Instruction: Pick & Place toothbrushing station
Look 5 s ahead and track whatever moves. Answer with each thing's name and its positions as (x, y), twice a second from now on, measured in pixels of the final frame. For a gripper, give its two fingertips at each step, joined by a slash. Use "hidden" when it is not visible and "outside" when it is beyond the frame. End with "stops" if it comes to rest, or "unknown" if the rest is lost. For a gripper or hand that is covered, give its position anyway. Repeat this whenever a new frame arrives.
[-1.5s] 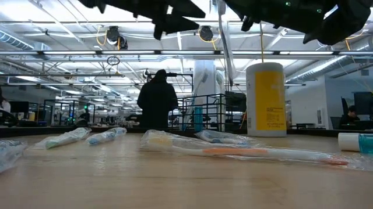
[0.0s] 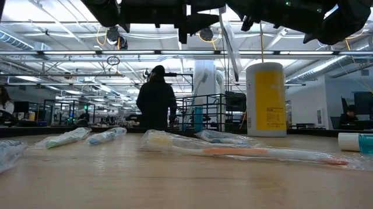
wrapped purple toothbrush: (229, 39) (228, 43) (231, 46) (229, 50) (227, 48) (189, 49) (182, 78) (180, 95) (177, 99) (177, 99) (180, 100)
robot's left gripper: (221, 16)/(224, 3) (223, 11)/outside (223, 9)/(224, 5) (221, 19)/(222, 16) (219, 17)/(219, 14) (189, 20)/(191, 18) (187, 53)/(189, 52) (185, 72)/(188, 71) (173, 85)/(179, 84) (172, 78)/(179, 77) (157, 64)/(163, 62)
robot's right gripper: outside outside (216, 4)/(216, 4) (216, 3)/(216, 6) (217, 8)/(218, 16) (233, 15)/(233, 21) (232, 17)/(233, 23) stops

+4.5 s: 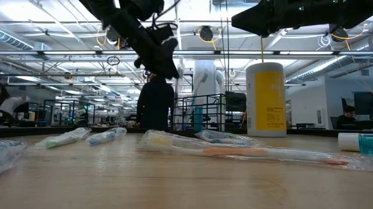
wrapped blue toothbrush: (106, 136) (106, 136) (106, 136) (106, 136) (104, 134) (107, 119) (144, 66) (180, 14) (182, 12) stops
wrapped green toothbrush: (64, 139) (64, 139) (64, 139) (64, 139) (60, 138) (44, 136) stops
robot's left gripper: (172, 78)/(179, 77) (157, 64)/(163, 62) (129, 92)/(139, 89) (113, 133)/(126, 135) (119, 137)/(125, 138) (132, 116)/(134, 116) (177, 17)/(178, 15) outside outside stops
robot's right gripper: (232, 19)/(232, 24) (232, 19)/(232, 25) (232, 21)/(233, 26) (232, 21)/(233, 26) (232, 21)/(233, 26) (232, 21)/(233, 26) (226, 21)/(227, 27) (204, 3)/(201, 14) outside/(193, 9) outside/(185, 2) outside

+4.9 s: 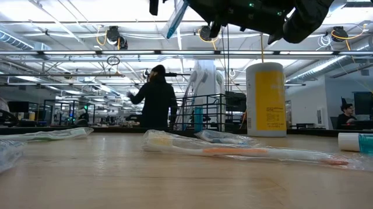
wrapped blue toothbrush: (181, 10) (180, 16) (191, 35) (206, 58) (218, 78) (222, 88) (225, 97) stops
robot's left gripper: outside outside (181, 20)/(185, 14) (166, 35)/(172, 34) (165, 35)/(172, 34) (167, 35)/(173, 33) (167, 36)/(174, 33) (167, 36)/(174, 33) (164, 45)/(167, 42) (110, 80)/(115, 79) (88, 79)/(95, 80)
robot's right gripper: outside (185, 2)/(185, 3) (199, 25)/(199, 25) (213, 49)/(213, 50) (216, 72)/(217, 73) (226, 86)/(227, 87) (224, 79)/(226, 82) (225, 71)/(227, 73) (226, 63)/(228, 66) (229, 36)/(232, 41) (230, 40)/(233, 44)

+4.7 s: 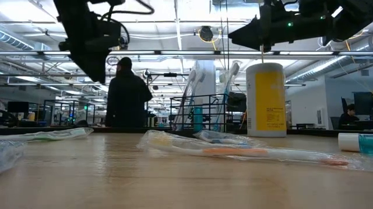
wrapped green toothbrush: (45, 135) (45, 135) (45, 135) (45, 135) (45, 135) (47, 135) (88, 109) (126, 76) (155, 61) (184, 65) (192, 80)
robot's left gripper: (96, 81)/(102, 83) (83, 94)/(91, 92) (78, 130)/(86, 126) (74, 133)/(82, 130) (72, 135)/(80, 131) (77, 140)/(81, 138) (109, 117)/(111, 116) (143, 49)/(144, 47) (166, 32)/(167, 31) (190, 41)/(192, 41) (200, 53)/(201, 52)

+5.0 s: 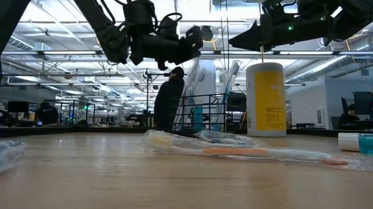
wrapped green toothbrush: (192, 80) (185, 90) (183, 96) (183, 99) stops
robot's left gripper: (200, 53)/(201, 52) (191, 63)/(193, 63) (189, 73)/(190, 73) (190, 76)/(191, 76) (187, 74)/(197, 74) (172, 47)/(180, 45) (142, 57)/(146, 42) (5, 100)/(5, 88) outside outside outside

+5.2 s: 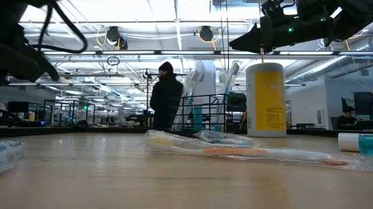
small blue mouthwash bottle: hidden hidden hidden (17, 125) (144, 52) (196, 16) (209, 16) (213, 19) (213, 22) (212, 23) (212, 27)
robot's left gripper: outside outside outside (11, 134)/(19, 134) (160, 44)/(165, 40) (198, 2)/outside (211, 9)/(215, 3) (213, 10)/(217, 4) (213, 10)/(217, 5) (212, 14)/(215, 9) (207, 21)/(215, 13)
robot's right gripper: (230, 44)/(233, 47) (230, 43)/(233, 46) (230, 43)/(233, 46) (230, 42)/(233, 45) (230, 40)/(233, 44) (225, 18)/(222, 27) (212, 20)/(209, 34) (208, 23)/(206, 34) (208, 27)/(206, 33) (208, 28)/(206, 35) (207, 32)/(206, 38)

